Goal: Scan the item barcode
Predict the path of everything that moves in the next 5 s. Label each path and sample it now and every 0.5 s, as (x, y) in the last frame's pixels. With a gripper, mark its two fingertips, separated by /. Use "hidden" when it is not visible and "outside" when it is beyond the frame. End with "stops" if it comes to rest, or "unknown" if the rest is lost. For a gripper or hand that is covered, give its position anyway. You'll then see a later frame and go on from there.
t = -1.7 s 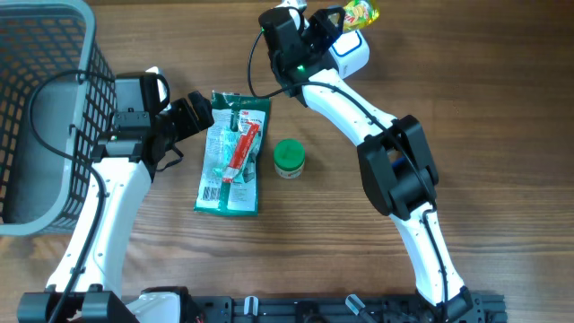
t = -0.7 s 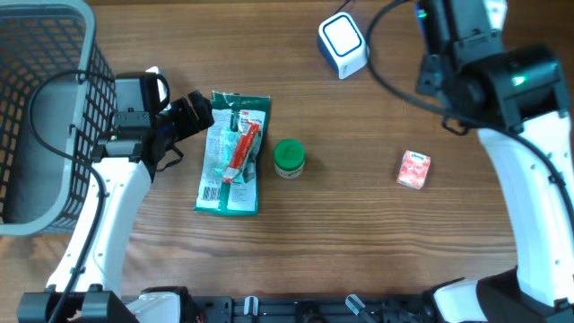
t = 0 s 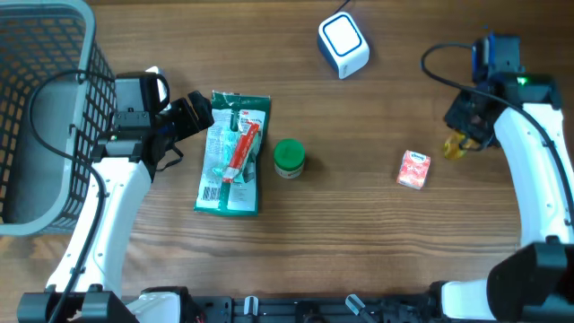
robot's right gripper: (461, 122)/(476, 130) (464, 139)/(477, 148) (467, 132)/(481, 140) (456, 125)/(496, 146) (476, 98)/(524, 121) (425, 106)/(467, 123) (392, 117)/(435, 125) (386, 143)/(429, 151) (387, 168)/(424, 181) (381, 171)/(419, 186) (390, 169)/(414, 181)

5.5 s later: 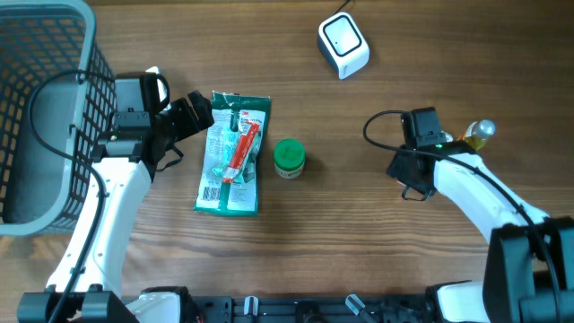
red and white tissue pack: (412, 170) hidden hidden (370, 169) stops
robot's right gripper: (398, 169)/(417, 179) (379, 162)/(397, 171) (352, 163)/(373, 169) (356, 164)/(385, 171) (358, 163)/(387, 170) (367, 163)/(396, 171) (369, 165)/(398, 174) (369, 164)/(398, 173) (370, 163)/(399, 172) (375, 163)/(398, 171) (378, 164)/(394, 169)

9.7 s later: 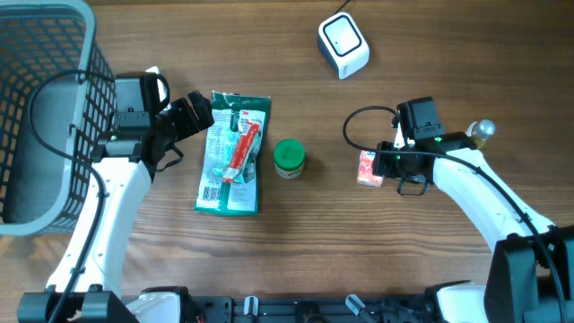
red and white tissue pack: (370, 169) (370, 169) (370, 169) (370, 169) (370, 169) (370, 169) (370, 169) (368, 164) (352, 166) (336, 168) (331, 172)
robot's right gripper: (375, 164)/(394, 168) (372, 167)/(391, 171) (372, 168)/(390, 172) (372, 168)/(390, 172) (371, 168)/(391, 173) (373, 166)/(389, 170) (376, 168)/(387, 171) (372, 165)/(379, 168) (374, 165)/(374, 165) (351, 162)/(352, 162) (331, 175)/(332, 175)

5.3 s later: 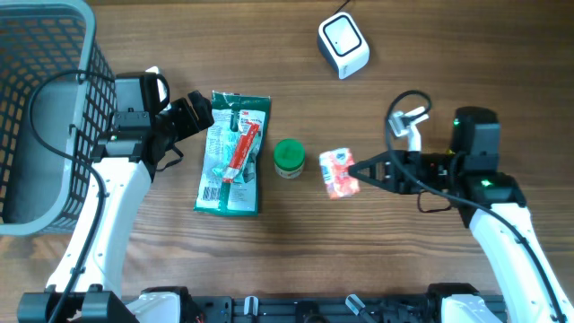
red and white tissue pack: (339, 173) (351, 175) (352, 179) (353, 182) (355, 171) (361, 152) (365, 127) hidden hidden (382, 117) (380, 161)
robot's right gripper: (353, 170)/(353, 170) (363, 172)/(363, 172) (369, 190)/(368, 190) (369, 192)/(369, 192) (371, 170)/(371, 170) (357, 181)/(357, 181) (377, 66)/(377, 66) (365, 41)/(366, 41) (354, 36)/(354, 36) (388, 61)/(388, 61) (383, 169)/(383, 169)

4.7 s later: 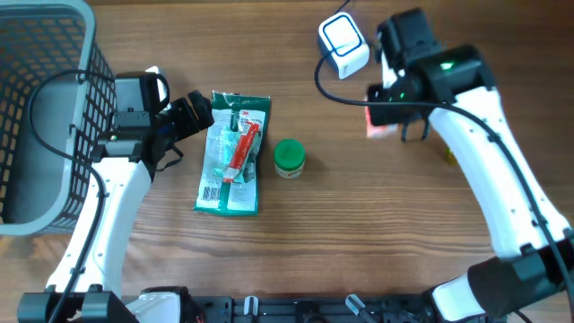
red and white tissue pack: (382, 117) (378, 190) (380, 193) (382, 195) (384, 197) (384, 198) hidden (399, 194) (401, 194) (404, 189) (404, 189)
robot's right gripper: (386, 115)/(387, 115) (384, 182)/(384, 182) (372, 180)/(395, 182) (368, 165)/(372, 165) (356, 191)/(356, 192) (369, 199)/(369, 199) (375, 190)/(378, 190) (366, 189)/(367, 189) (389, 193)/(389, 193) (324, 166)/(358, 174) (322, 166)/(358, 175)

